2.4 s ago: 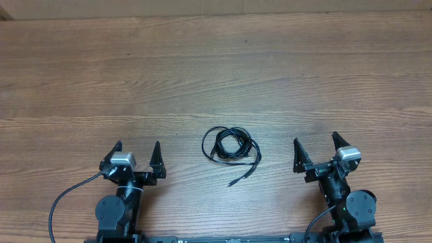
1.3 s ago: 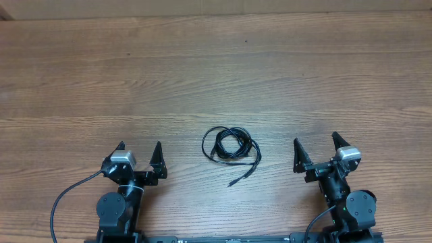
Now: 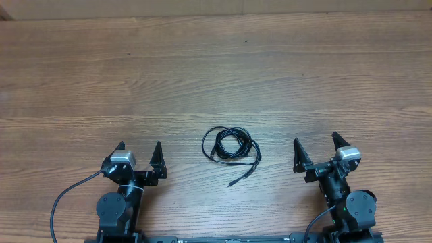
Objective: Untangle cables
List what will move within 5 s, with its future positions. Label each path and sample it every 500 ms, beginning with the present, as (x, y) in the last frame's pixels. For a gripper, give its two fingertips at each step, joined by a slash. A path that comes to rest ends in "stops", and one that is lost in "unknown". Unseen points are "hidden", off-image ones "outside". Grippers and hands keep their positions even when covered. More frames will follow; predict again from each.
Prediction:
robot's left gripper: (125, 143)/(158, 143) (125, 143)/(158, 143) (125, 143)/(158, 143) (125, 143)/(158, 143) (125, 143)/(158, 143) (125, 143)/(158, 143) (125, 143)/(158, 143) (125, 143)/(158, 143) (125, 143)/(158, 143) (122, 144)/(156, 142) (144, 142)/(175, 150)

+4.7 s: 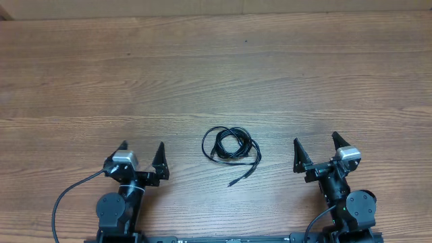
black coiled cable bundle: (232, 146) (232, 146) (232, 146) (232, 146) (232, 146) (232, 146) (232, 146) (232, 146) (235, 144) (234, 133) (219, 115)
robot's left gripper: (127, 142)/(161, 143) (145, 143)/(176, 152) (145, 133)/(177, 141) (165, 121)/(192, 130) (183, 133)/(199, 124) (185, 130)/(213, 131) (209, 110)/(227, 129) (223, 124)/(232, 144) (233, 125)/(238, 137) (224, 121)/(225, 121) (200, 104)/(200, 104)

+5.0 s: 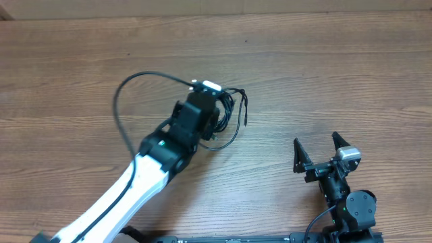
black coiled cable bundle: (219, 115) (206, 127) (207, 134) (207, 134) (207, 134) (207, 134) (206, 132) (208, 132) (212, 135) stops
robot's left gripper: (200, 104)/(200, 104) (181, 130)/(192, 127) (177, 139)/(203, 130) (174, 136)/(191, 130) (180, 137)/(191, 133) (187, 146)/(194, 143) (193, 148)/(193, 148) (195, 138)/(196, 138) (218, 147)/(218, 147) (224, 153)/(227, 152) (213, 155)/(221, 152)

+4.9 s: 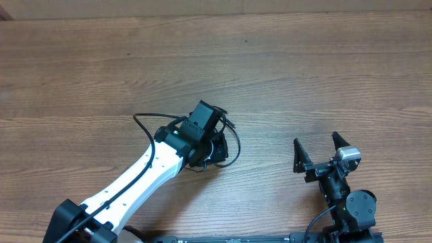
robot's left gripper: (219, 154)/(225, 153) (198, 147)/(209, 143) (195, 139)/(206, 135) (197, 139)/(205, 137) (199, 139)/(205, 137) (199, 140)/(199, 140) (203, 134)/(203, 134) (221, 149)/(221, 149) (223, 149)/(225, 148) (219, 160)/(229, 155) (215, 146)/(233, 140)

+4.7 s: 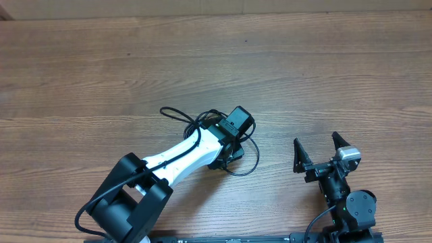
black coiled cable bundle: (213, 132) (211, 134) (211, 135) (211, 135) (211, 135) (212, 137) (194, 124) (193, 124) (202, 134) stops
robot's left gripper: (219, 159)/(231, 153) (214, 131)/(235, 124) (180, 132)/(205, 126) (186, 155)/(207, 137) (193, 159)/(201, 141) (195, 150)/(196, 149) (170, 125)/(170, 124) (172, 121)/(172, 121) (181, 129)/(181, 129) stops
robot's right gripper: (297, 140)/(332, 134) (297, 140)/(332, 134) (297, 140)/(332, 134) (297, 140)/(332, 134) (297, 140)/(332, 134) (297, 140)/(332, 134) (297, 140)/(332, 134) (297, 140)/(332, 134) (297, 140)/(332, 134) (295, 141)/(326, 134) (279, 156)/(286, 152)

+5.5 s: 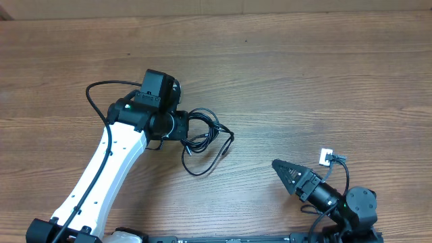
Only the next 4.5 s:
robot's left gripper: (181, 129)/(181, 129) (181, 128)/(181, 128) (181, 127)/(182, 127) (181, 128)/(181, 128) (176, 130)/(176, 130) (175, 130)/(176, 130) (175, 130)/(175, 130) (175, 129)/(176, 129) (176, 127)/(176, 127) (166, 124)/(189, 119)
robot's right gripper: (274, 163)/(281, 164) (276, 148)/(286, 159) (257, 146)/(272, 165) (228, 133)/(242, 158) (218, 122)/(225, 142) (221, 128)/(223, 135) (217, 120)/(219, 132) (220, 123)/(220, 124) (220, 120)/(220, 120) (212, 124)/(212, 124)

